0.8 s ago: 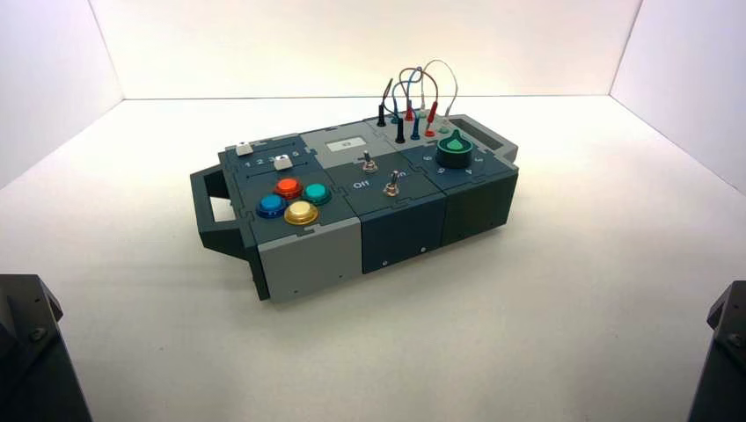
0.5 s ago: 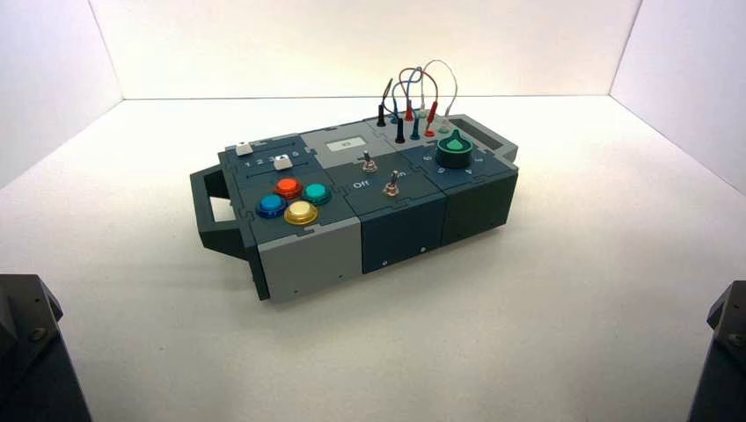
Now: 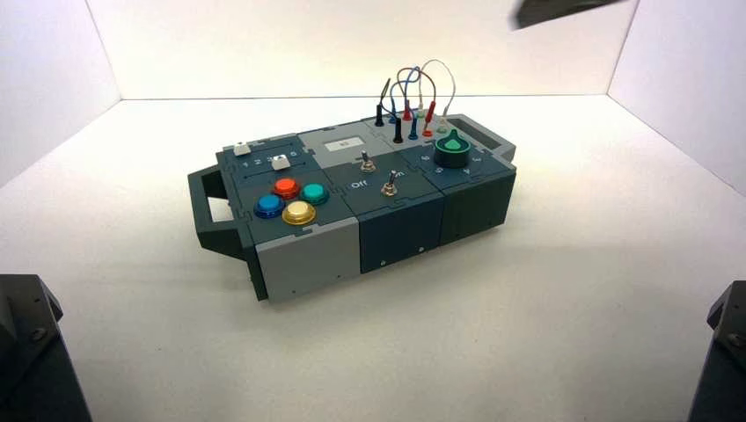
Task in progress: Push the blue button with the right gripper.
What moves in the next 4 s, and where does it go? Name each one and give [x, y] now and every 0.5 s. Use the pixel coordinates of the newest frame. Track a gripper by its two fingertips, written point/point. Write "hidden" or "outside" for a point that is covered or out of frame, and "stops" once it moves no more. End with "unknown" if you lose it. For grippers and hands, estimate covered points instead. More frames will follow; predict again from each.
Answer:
robot's right gripper: [535, 16]/[535, 16] [357, 96]/[357, 96] [282, 156]/[283, 156] [252, 189]/[252, 188] [249, 201]/[250, 201] [256, 200]/[256, 199] [264, 193]/[265, 193] [268, 193]/[269, 193] [268, 200]/[268, 200]

